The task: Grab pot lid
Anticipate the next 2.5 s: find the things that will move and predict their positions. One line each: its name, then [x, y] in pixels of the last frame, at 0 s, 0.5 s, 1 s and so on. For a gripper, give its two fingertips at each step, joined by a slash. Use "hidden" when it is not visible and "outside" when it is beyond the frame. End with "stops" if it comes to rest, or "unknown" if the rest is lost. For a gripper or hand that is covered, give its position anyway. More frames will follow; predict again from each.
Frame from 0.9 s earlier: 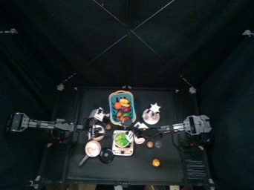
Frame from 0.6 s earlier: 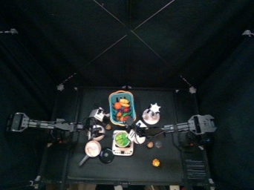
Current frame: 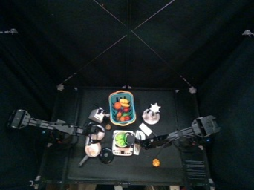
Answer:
robot's left gripper: [104, 133]/[103, 142] [105, 147]/[101, 157] [108, 150]/[104, 159] [109, 153]/[106, 162] [108, 153]/[105, 161] [107, 154]/[104, 161]
robot's right gripper: [125, 145]/[126, 138] [128, 142]/[129, 136] [131, 140]/[132, 134] stops

